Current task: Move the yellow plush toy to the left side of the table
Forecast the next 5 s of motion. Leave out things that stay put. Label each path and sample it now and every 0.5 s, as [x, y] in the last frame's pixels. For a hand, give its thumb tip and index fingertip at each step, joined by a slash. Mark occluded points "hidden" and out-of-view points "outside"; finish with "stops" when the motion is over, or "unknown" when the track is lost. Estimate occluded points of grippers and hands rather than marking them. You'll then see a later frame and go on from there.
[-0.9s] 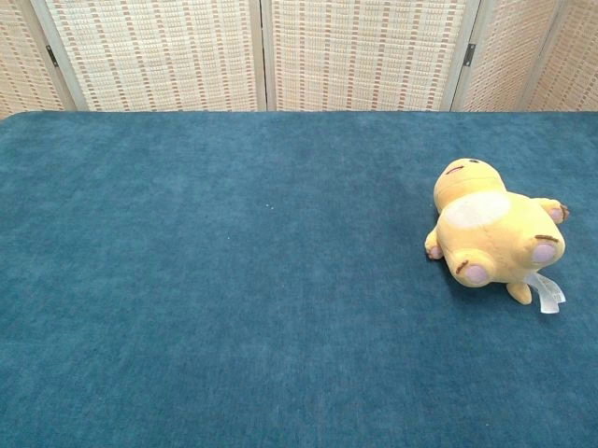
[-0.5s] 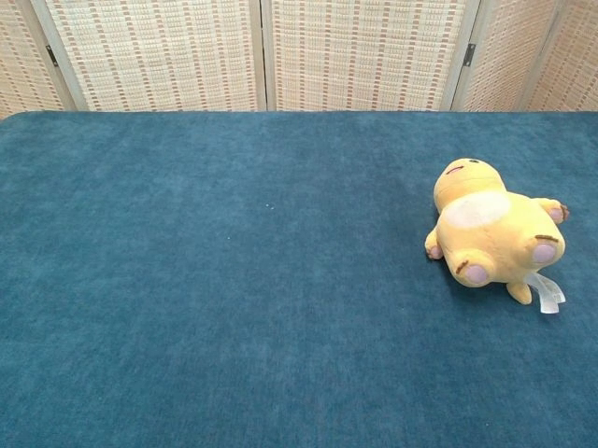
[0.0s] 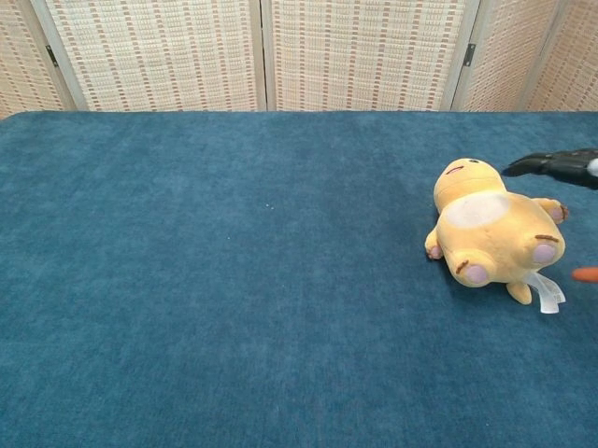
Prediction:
yellow plush toy: [494, 230] [469, 210] [363, 243] [290, 284] [281, 297] [278, 300] [278, 300] [281, 306] [250, 303] [120, 295] [25, 292]
right robot hand: [574, 274]/[504, 173] [494, 240]/[449, 183] [372, 271]/[328, 232] [306, 321]/[238, 260] [389, 330]/[299, 227] outside outside outside outside outside outside
left robot hand: outside outside outside outside outside [0, 257]/[5, 152] [131, 315]/[189, 203] [256, 360]/[339, 254] [255, 343]/[299, 283] [122, 331]/[178, 268] [15, 321]/[72, 270]

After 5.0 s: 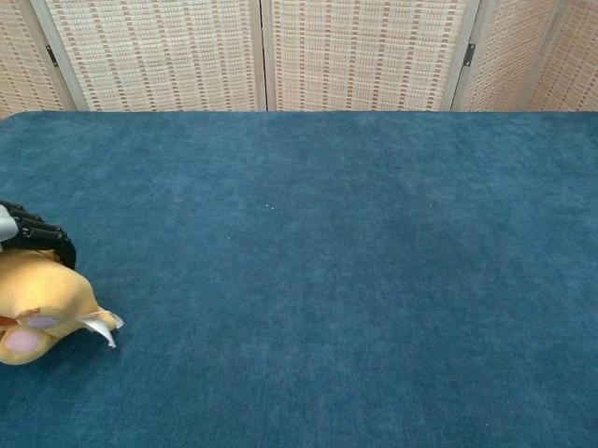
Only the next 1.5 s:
yellow plush toy: [25, 292] [7, 308] [7, 312] [37, 337]
left robot hand: [15, 321]/[72, 270] [2, 330]/[66, 252] [0, 313]/[46, 214] outside

